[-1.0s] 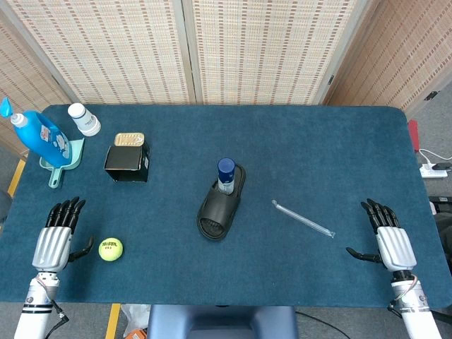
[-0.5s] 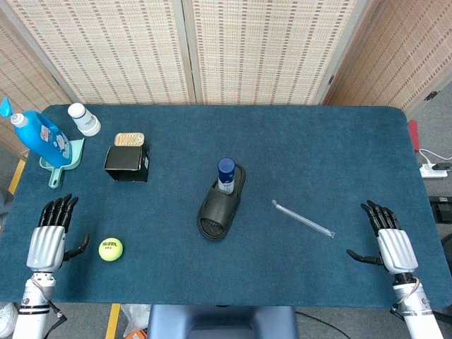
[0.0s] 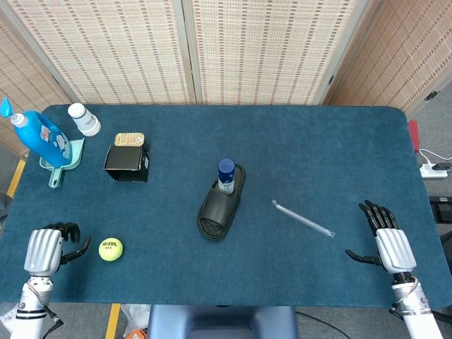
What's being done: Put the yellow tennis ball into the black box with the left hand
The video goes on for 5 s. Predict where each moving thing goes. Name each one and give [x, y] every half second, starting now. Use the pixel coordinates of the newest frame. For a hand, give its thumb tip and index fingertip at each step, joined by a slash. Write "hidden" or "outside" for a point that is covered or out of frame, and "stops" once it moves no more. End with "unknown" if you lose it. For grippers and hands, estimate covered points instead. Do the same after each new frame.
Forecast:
yellow tennis ball: [111, 249] [111, 249] [111, 249] [111, 249] [116, 236] [123, 219] [132, 203] [135, 201] [134, 196] hidden [125, 165]
left robot hand: [90, 237]/[77, 241] [78, 291]/[80, 287] [110, 299]/[113, 295] [116, 280]/[119, 276] [126, 260]/[129, 257] [135, 241]/[137, 239] [136, 223]/[137, 221] [146, 227]/[148, 225] [143, 215]/[145, 212] [146, 192]/[133, 170] [148, 195]/[134, 174]

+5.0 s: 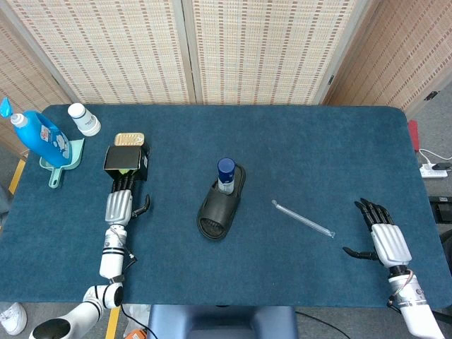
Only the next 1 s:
left robot hand: [148, 195]/[134, 174] [145, 198]/[132, 176] [119, 223]/[107, 195]

